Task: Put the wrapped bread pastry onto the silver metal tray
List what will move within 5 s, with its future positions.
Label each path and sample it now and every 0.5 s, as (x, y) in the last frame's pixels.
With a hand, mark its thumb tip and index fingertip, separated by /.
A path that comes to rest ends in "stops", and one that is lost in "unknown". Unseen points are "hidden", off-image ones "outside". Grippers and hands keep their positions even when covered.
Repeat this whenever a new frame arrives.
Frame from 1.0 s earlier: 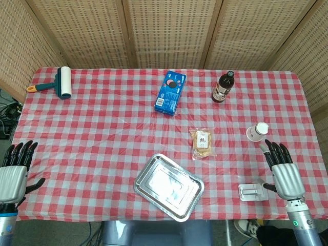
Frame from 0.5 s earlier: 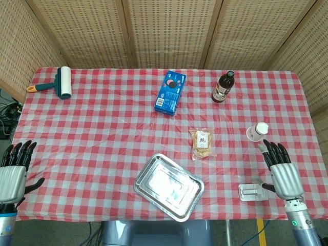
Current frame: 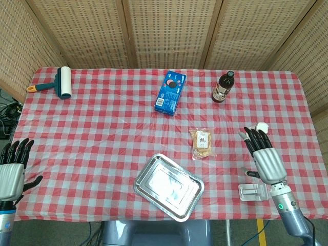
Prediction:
wrapped bread pastry: (202, 143) (202, 143) (202, 143) (202, 144) (198, 147) (180, 156) (171, 180) stops
right robot hand: (242, 169)/(239, 133) (213, 158)/(202, 126) (207, 157)/(196, 126) (207, 155)/(198, 130) (202, 157)/(195, 133) (189, 168)/(177, 143) (181, 189)/(165, 163) (185, 186)/(167, 158) (194, 173)/(180, 140) (235, 167)/(231, 133) (255, 175)/(258, 139)

